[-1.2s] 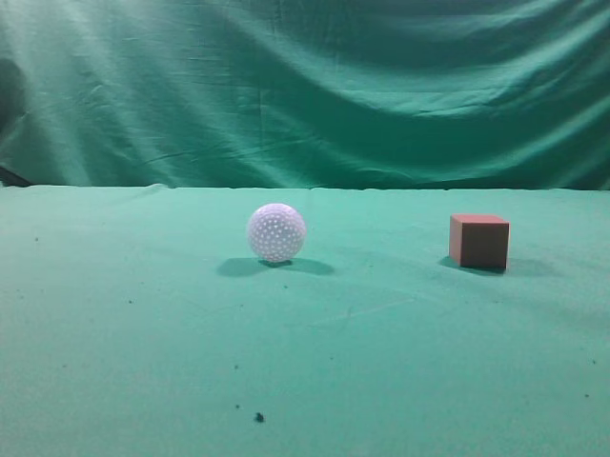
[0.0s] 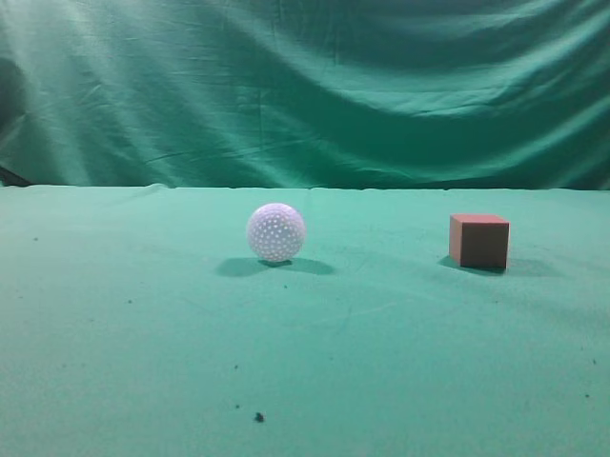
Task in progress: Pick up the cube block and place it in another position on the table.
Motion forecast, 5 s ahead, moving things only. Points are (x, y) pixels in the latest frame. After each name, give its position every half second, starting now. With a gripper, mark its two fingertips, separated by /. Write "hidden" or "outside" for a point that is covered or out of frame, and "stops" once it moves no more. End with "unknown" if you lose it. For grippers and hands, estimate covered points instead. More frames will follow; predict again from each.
reddish-brown cube: (479, 241) (479, 241) (479, 241) (479, 241) (479, 241) (474, 240) (457, 204) (434, 143) (438, 186) (438, 198) (437, 208)
black robot gripper: outside outside outside (572, 59)/(608, 63) (480, 118)/(543, 121) (449, 193)/(510, 192) (448, 208)/(493, 202) (426, 147)/(463, 140) (430, 189)/(465, 181) outside outside

